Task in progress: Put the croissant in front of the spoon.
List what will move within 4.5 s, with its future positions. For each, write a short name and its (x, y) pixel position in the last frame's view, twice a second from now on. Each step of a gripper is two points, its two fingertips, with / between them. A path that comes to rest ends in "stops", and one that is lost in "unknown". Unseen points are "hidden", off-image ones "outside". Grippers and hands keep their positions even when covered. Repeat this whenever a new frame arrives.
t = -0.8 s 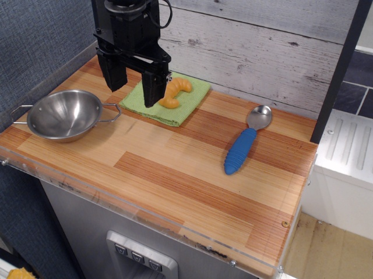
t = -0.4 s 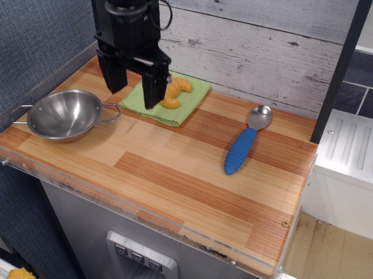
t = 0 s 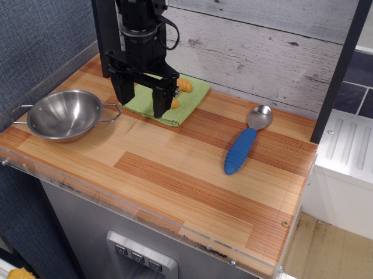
orange toy croissant: (171, 92) (171, 92) (171, 92) (167, 91) (166, 83) (175, 68) (202, 124) (229, 185) (233, 194) (234, 199)
black robot gripper: (125, 103)/(159, 117) (137, 94)/(170, 106) (145, 92)/(177, 102) (144, 97)/(172, 106) (145, 90)/(170, 98) (149, 77)/(177, 85) (174, 130)/(204, 146) (201, 188)/(231, 209) (202, 185)/(239, 209) (167, 134)/(209, 155)

